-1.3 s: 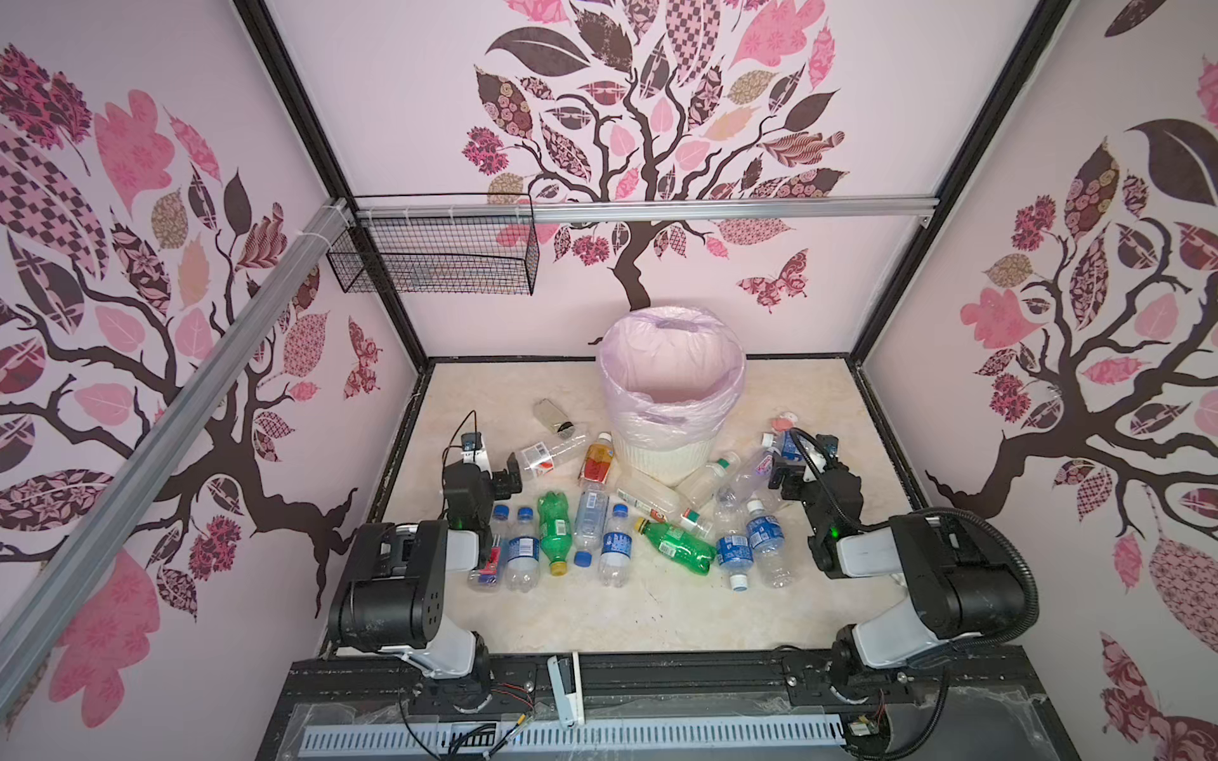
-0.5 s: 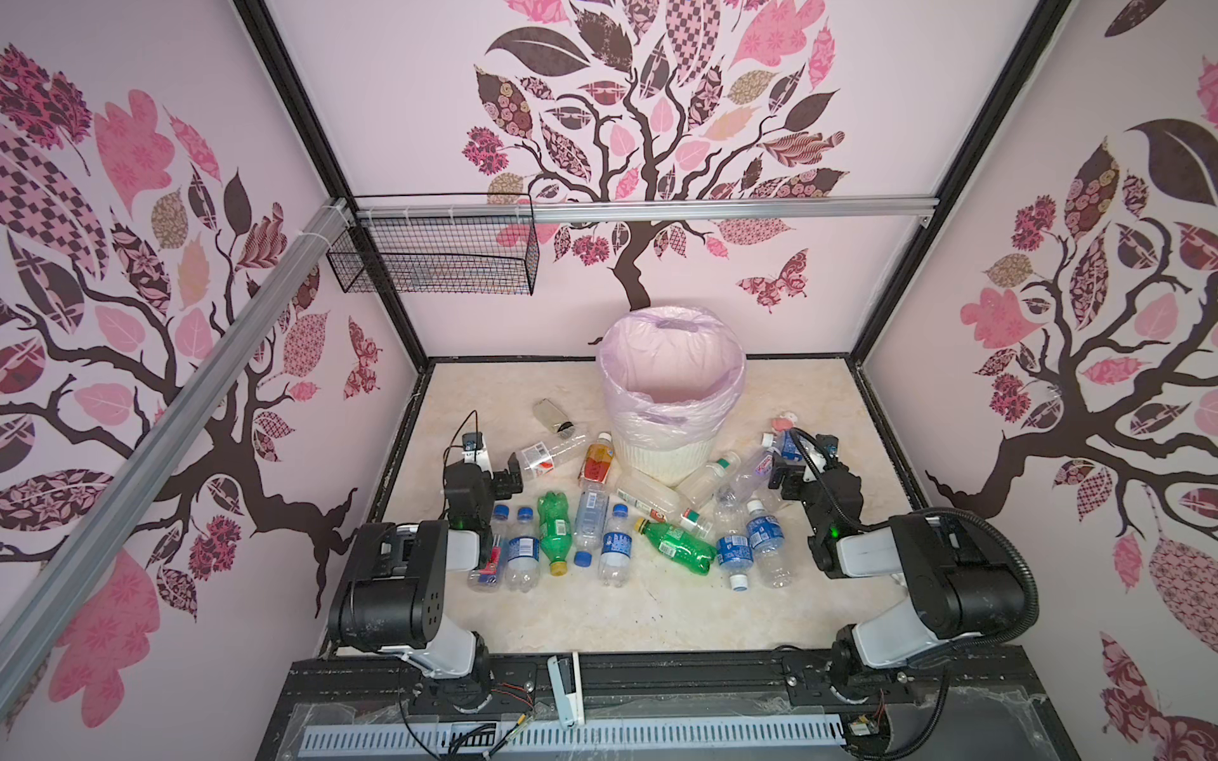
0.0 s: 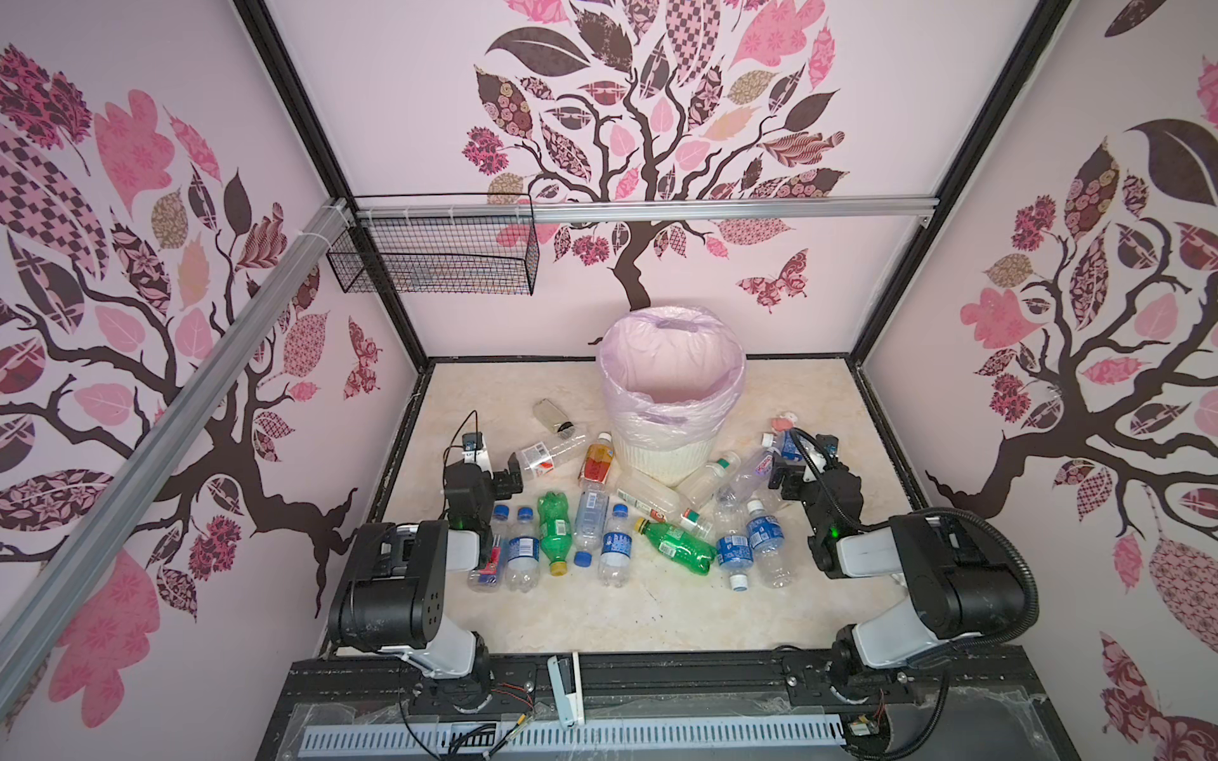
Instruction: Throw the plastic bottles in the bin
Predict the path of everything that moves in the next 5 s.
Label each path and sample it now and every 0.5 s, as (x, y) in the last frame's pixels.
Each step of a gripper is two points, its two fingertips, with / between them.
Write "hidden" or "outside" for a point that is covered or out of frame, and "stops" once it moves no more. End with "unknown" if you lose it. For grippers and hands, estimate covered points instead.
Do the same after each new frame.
clear bottle with green and white label: (782, 491) (782, 491) (782, 491) (782, 491) (782, 491) (782, 491) (785, 495) (792, 499) (802, 502) (814, 490) (827, 454)
robot's left gripper: (470, 457)/(513, 454) (467, 438)/(512, 433) (462, 428)/(511, 422) (454, 444)/(508, 441) (465, 462)/(518, 465) stops
robot's right gripper: (776, 453)/(821, 455) (784, 443)/(830, 447) (815, 427)/(863, 443) (806, 453)/(851, 471) (798, 463)/(839, 483) (790, 476)/(830, 497) (781, 473)/(818, 495) (785, 487)/(820, 505) (794, 491)/(820, 504) (800, 491)/(824, 502) (814, 453)/(838, 465)

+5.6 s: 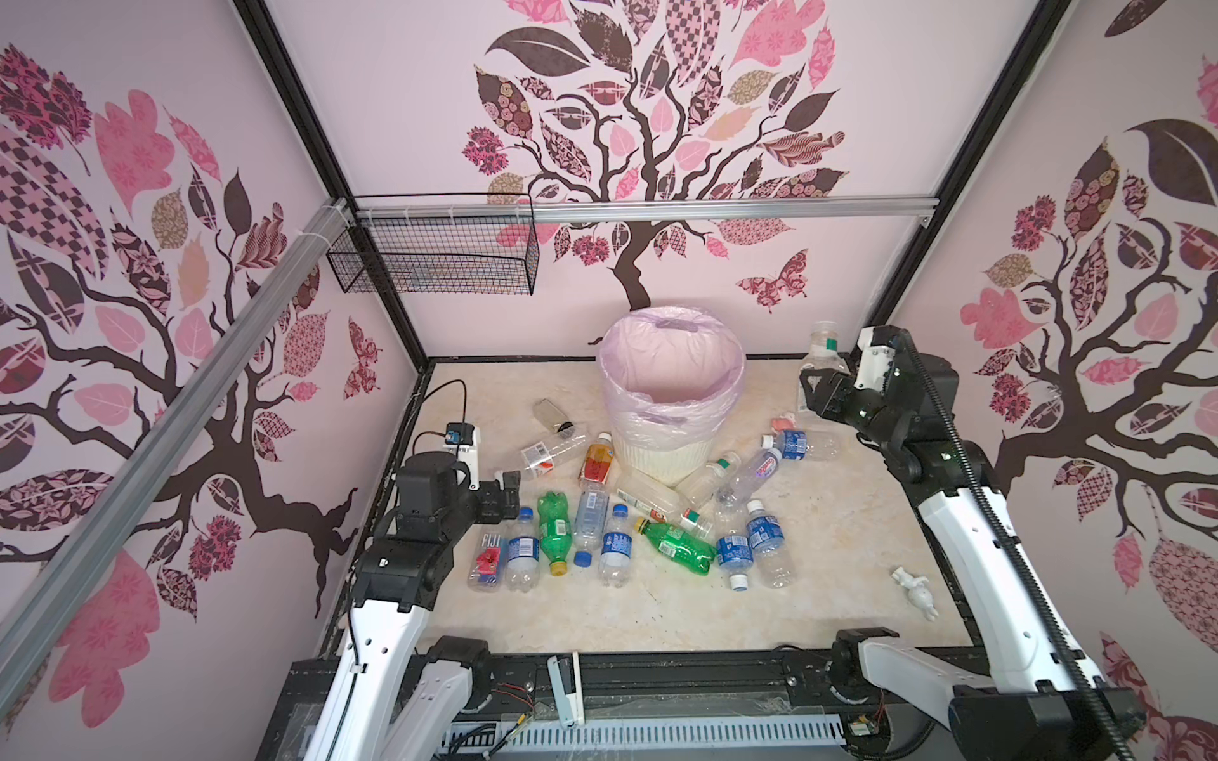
clear bottle with green and white label: (820, 371) (786, 314) (738, 305) (703, 318) (697, 337) hidden hidden hidden hidden hidden hidden
robot's right gripper: (804, 374)/(828, 380) (774, 323)/(789, 326) (721, 312)/(735, 314) (685, 329)/(702, 330) (687, 348)/(708, 346) (688, 355)/(717, 352) (696, 357)/(731, 349) (771, 332)/(810, 332) (785, 397)/(821, 399) (810, 411)/(838, 419) (813, 418)/(837, 427)

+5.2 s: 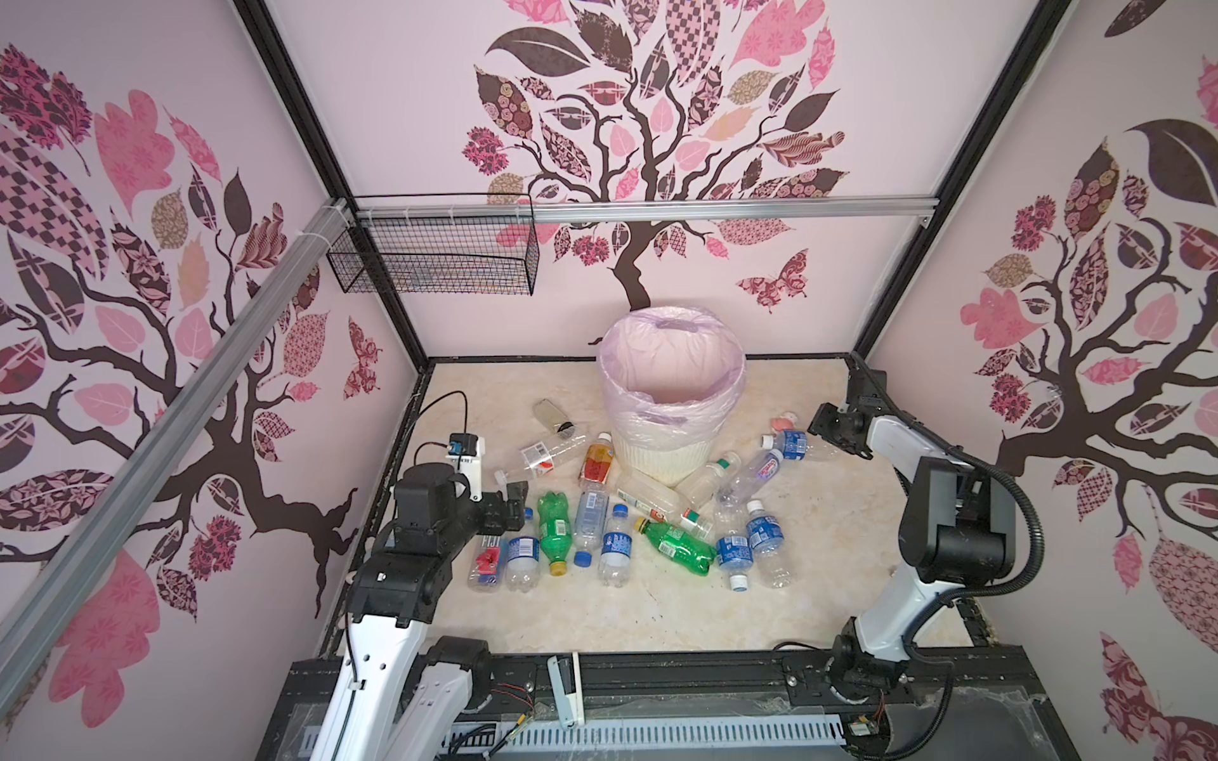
blue-label bottle with white cap: (801, 447) (803, 444) (799, 447) (799, 445) (792, 457) (785, 459) stops
robot's right gripper: (815, 423)/(837, 434) (816, 423)/(837, 435) (815, 436)/(835, 448) (815, 412)/(833, 421) (806, 444)/(824, 454) (807, 447)/(830, 460) (784, 448)/(815, 459) (775, 454)/(805, 463) (770, 462)/(797, 471) stops

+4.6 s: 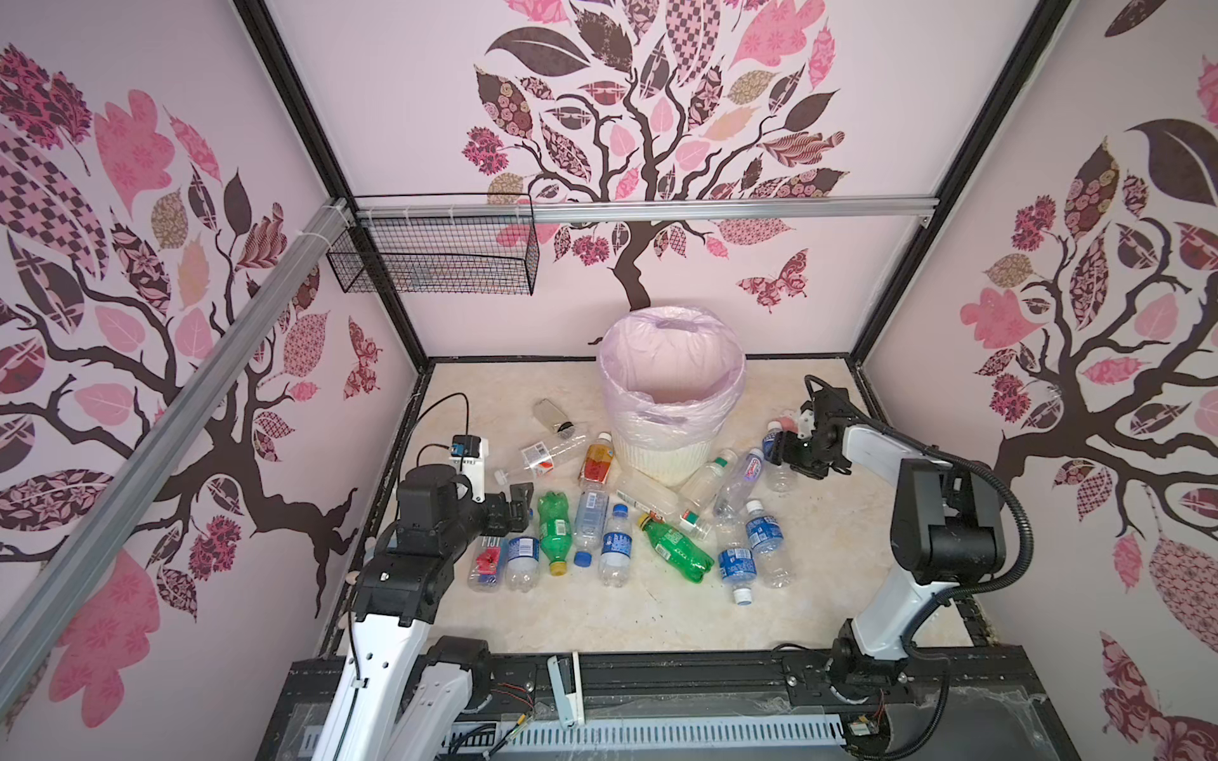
blue-label bottle with white cap: (776, 457) (776, 455) (785, 437) (797, 402) (790, 351) (752, 323) (707, 330) (697, 341) (700, 341) hidden hidden
robot's right gripper: (768, 458)/(794, 466) (766, 460)/(790, 468) (769, 460)/(792, 467) (782, 408)/(806, 415) (781, 351)/(800, 356) (738, 329)/(751, 332) (690, 343)/(710, 344) (686, 355)/(710, 353) (685, 356)/(715, 353) (698, 348)/(732, 342) (746, 398)/(785, 392)

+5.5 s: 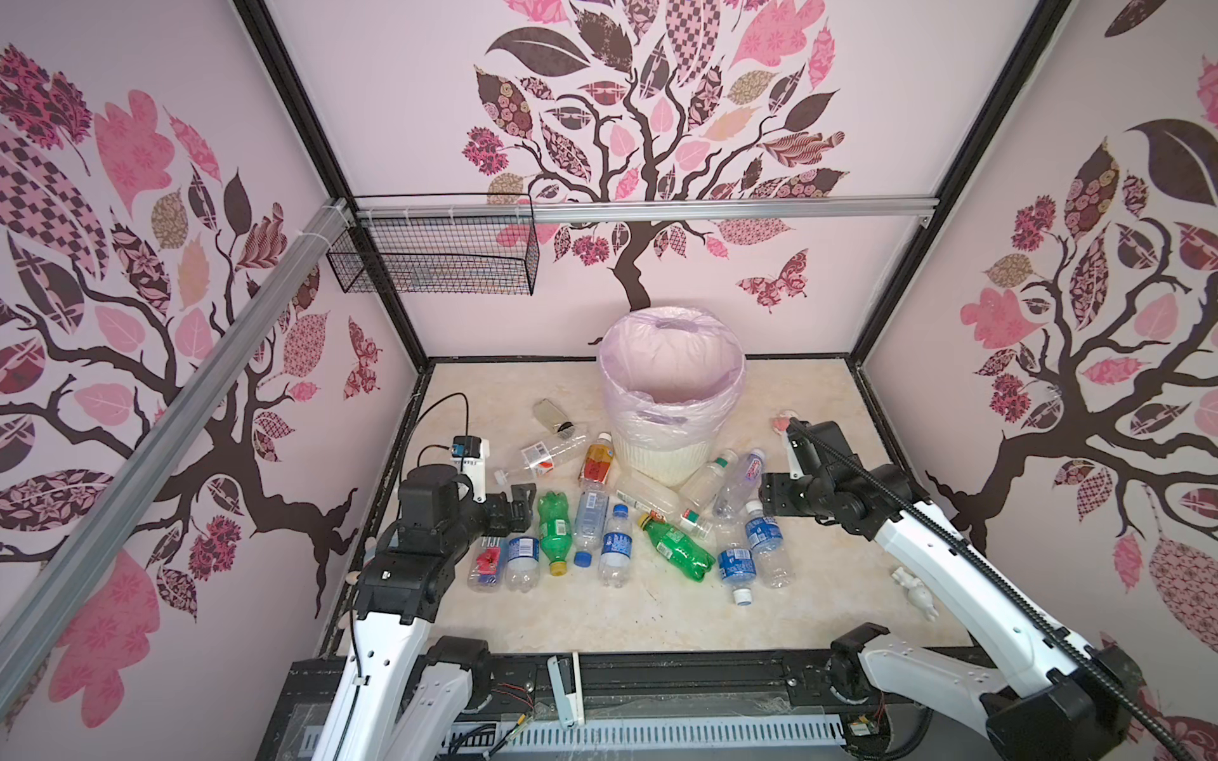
blue-label bottle with white cap: (767, 544) (767, 544) (768, 544) (770, 544) (769, 544) (775, 534) (783, 506) (780, 461) (769, 407) (737, 354) (710, 325)
robot's right gripper: (760, 493)/(797, 492) (762, 527)/(797, 530) (757, 531)/(790, 537) (753, 535)/(786, 541) (753, 544)/(785, 550) (758, 540)/(789, 546) (766, 506)/(796, 511) (763, 457)/(794, 458) (740, 407)/(768, 403) (710, 357)/(734, 352) (685, 327)/(708, 324)

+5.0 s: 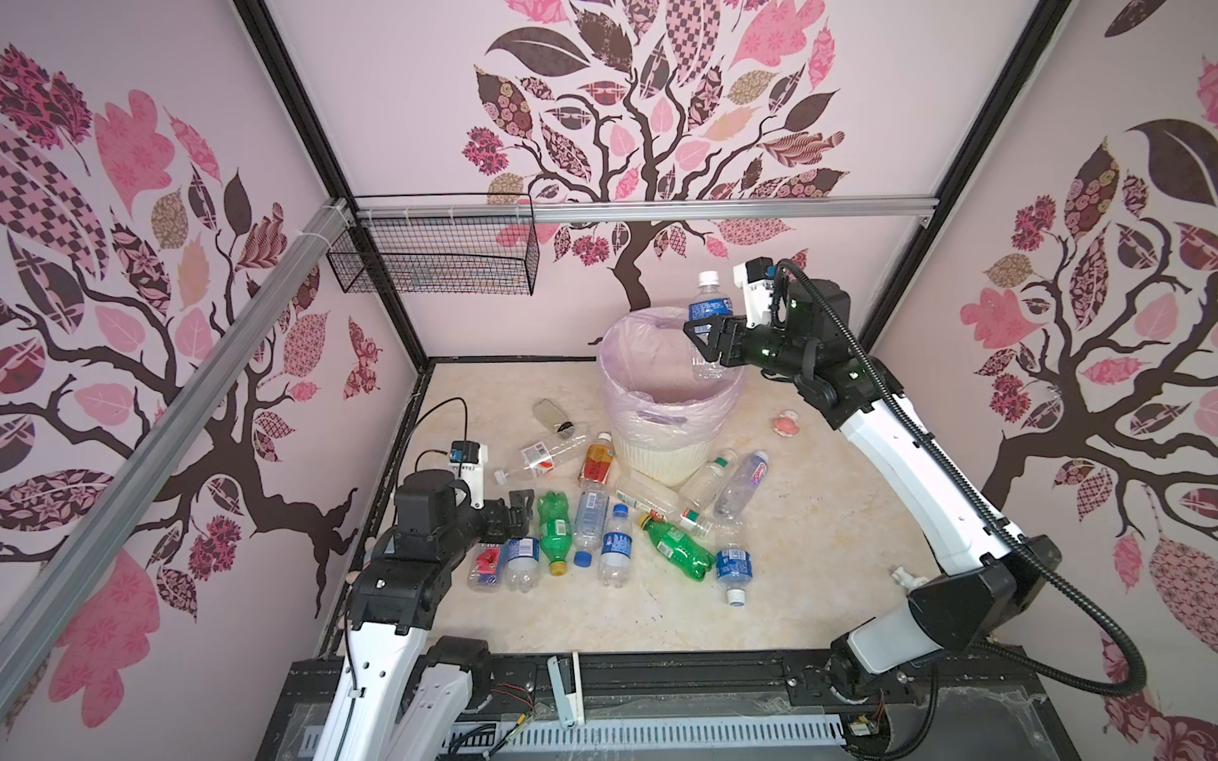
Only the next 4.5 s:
robot's left gripper: (482, 492)/(532, 495) (481, 493)/(530, 496) (480, 495)/(530, 498) (480, 496)/(530, 499) (474, 497)/(525, 500) (470, 499)/(515, 501) (468, 511)/(507, 512) (472, 518)/(506, 520) (478, 526)/(508, 529) (476, 531)/(505, 533)
robot's right gripper: (685, 327)/(708, 324) (678, 329)/(704, 327) (676, 341)/(705, 339) (679, 345)/(711, 341) (726, 369)/(765, 363) (753, 436)/(794, 434) (757, 456)/(797, 456) (760, 478)/(800, 480) stops

